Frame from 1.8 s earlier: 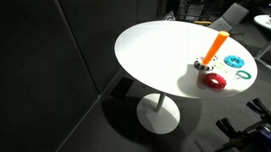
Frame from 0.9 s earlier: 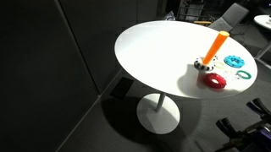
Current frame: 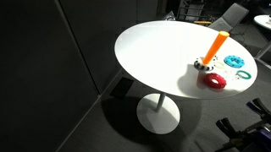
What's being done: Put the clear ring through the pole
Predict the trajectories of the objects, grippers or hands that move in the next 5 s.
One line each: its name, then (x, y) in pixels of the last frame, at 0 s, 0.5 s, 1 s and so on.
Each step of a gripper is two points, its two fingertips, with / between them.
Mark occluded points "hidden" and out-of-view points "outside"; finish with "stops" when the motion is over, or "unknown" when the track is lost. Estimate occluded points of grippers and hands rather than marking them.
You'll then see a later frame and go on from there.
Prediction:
gripper: outside outside outside outside outside (268, 15)/(255, 16) outside/(260, 28) outside/(266, 32) outside/(268, 34) outside/(267, 34) outside/(260, 42)

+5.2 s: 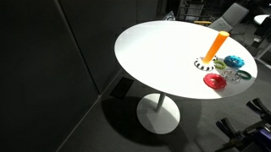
clear plastic ring: (231, 76) (231, 76) (231, 76) (231, 76) (231, 76) (231, 76) (232, 76) (232, 76) (232, 74) (237, 67) (242, 57)
gripper: (269, 43)/(255, 47) (256, 51)/(242, 55) (247, 56)/(233, 60) (241, 64)/(227, 68) (239, 70)/(226, 74) (240, 72)/(227, 76) (241, 74)/(227, 78) (240, 74)/(228, 78) (240, 72)/(228, 76) (246, 67)/(232, 70) (252, 57)/(238, 60)

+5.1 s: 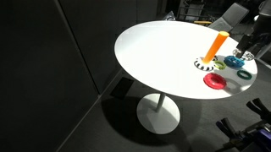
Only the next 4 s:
clear plastic ring: (243, 54) (244, 45) (244, 36) (244, 27) (238, 26) (231, 28) (227, 31) (225, 33) (224, 35)
gripper: (253, 54)/(239, 57) (256, 43)/(241, 46) (258, 33)/(243, 36) (255, 26)/(240, 29) (249, 24)/(233, 27) (241, 27)/(226, 29) (236, 29)/(221, 32) (237, 30)/(222, 34) (239, 31)/(223, 35)

